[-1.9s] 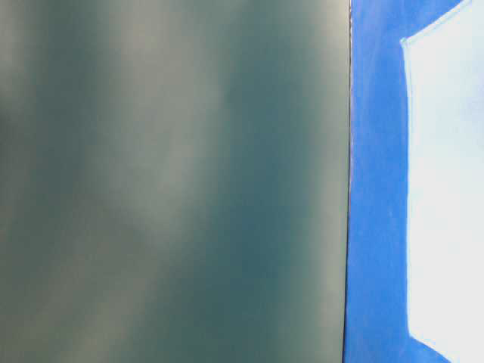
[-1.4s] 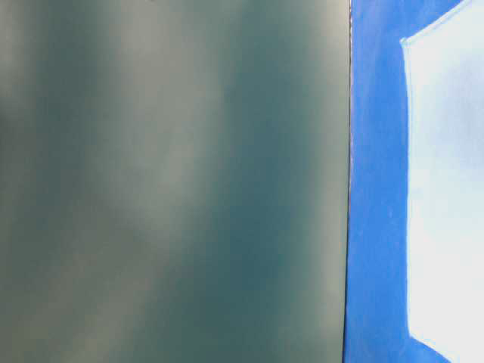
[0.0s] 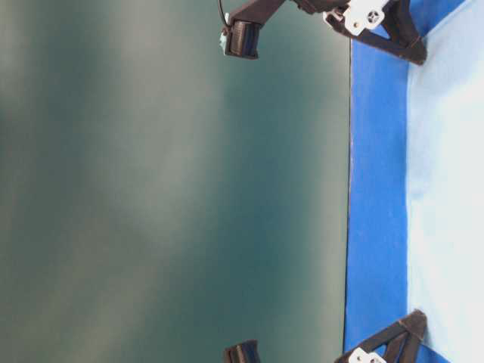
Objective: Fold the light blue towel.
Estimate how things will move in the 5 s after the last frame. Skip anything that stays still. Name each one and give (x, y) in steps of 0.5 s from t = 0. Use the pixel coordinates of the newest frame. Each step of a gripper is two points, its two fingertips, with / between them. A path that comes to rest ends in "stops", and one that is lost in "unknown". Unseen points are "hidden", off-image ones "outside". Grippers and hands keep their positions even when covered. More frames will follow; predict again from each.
light blue towel: (448, 183) (448, 185) (421, 188) (447, 179) (474, 174) (480, 162) (481, 159) (481, 159) (481, 158) (481, 151) (481, 137)
left gripper: (417, 310)/(426, 318) (416, 311)/(423, 317) (349, 314)/(356, 320) outside outside outside outside outside (439, 356)/(448, 361) (476, 358)/(482, 361) outside
right gripper: (420, 64)/(426, 57) (415, 64)/(421, 58) (352, 64)/(358, 58) (402, 27)/(409, 23) outside outside outside outside (408, 10)/(422, 2) (468, 16)/(482, 10) (476, 9)/(482, 6)

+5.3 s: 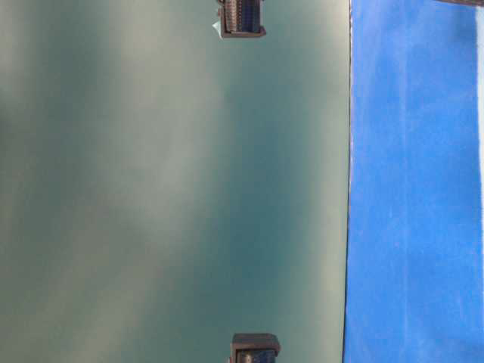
light blue towel: (482, 129) (444, 183) (412, 184) (380, 185) (354, 175) (355, 117) (355, 60) (377, 58) (415, 94) (433, 118) (435, 126)
left gripper: outside outside outside outside (254, 247)/(265, 258) (273, 156)/(282, 165) (291, 64)/(299, 71) (352, 58)/(358, 67) (444, 112)/(446, 125) (482, 158)/(482, 174) (482, 185)/(482, 233)
right gripper: (480, 5)/(482, 4) (407, 11)/(413, 5) (351, 31)/(358, 25) (296, 51)/(302, 45) (250, 68)/(256, 61) outside outside outside (318, 157)/(324, 150) (319, 163)/(325, 157) (325, 167)/(330, 160)

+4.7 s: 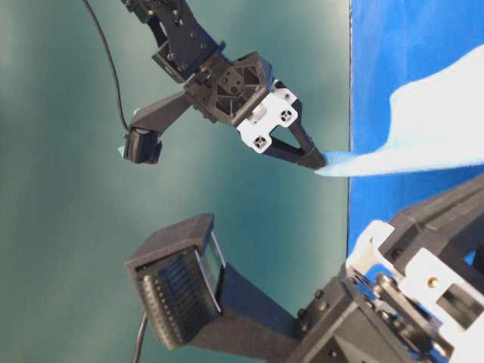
light blue towel: (434, 125) (436, 126) (443, 149) (443, 150) (443, 150) (443, 150) (443, 150) (443, 150) (443, 150) (441, 150) (411, 138)
left gripper: (482, 175)/(482, 193) (482, 192)/(482, 264) (430, 300)/(477, 353) outside outside outside (332, 235)/(339, 242) (392, 206)/(401, 213) (407, 214)/(414, 219) (405, 213)/(411, 217) (336, 203)/(343, 209)
right gripper: (320, 169)/(326, 163) (328, 165)/(333, 159) (307, 125)/(313, 118) (272, 66)/(280, 59) (246, 20)/(256, 13) (282, 50)/(290, 44) (332, 84)/(338, 78) (393, 106)/(400, 99) (410, 110)/(415, 103) (407, 108)/(412, 102) (345, 94)/(350, 88)

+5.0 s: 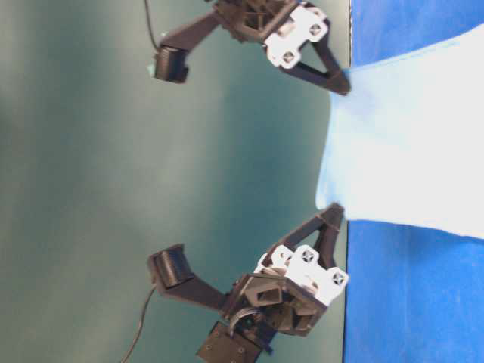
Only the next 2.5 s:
light blue towel: (411, 138) (411, 136) (429, 127) (463, 141) stops
left gripper: (336, 203)/(343, 209) (338, 204)/(346, 209) (424, 230)/(435, 239) (480, 242)/(482, 252) (482, 255)/(482, 268) (482, 251)/(482, 311)
right gripper: (345, 95)/(350, 88) (350, 86)/(355, 79) (396, 56)/(402, 48) (479, 29)/(482, 22) (482, 29)/(482, 23) (482, 19)/(482, 9)

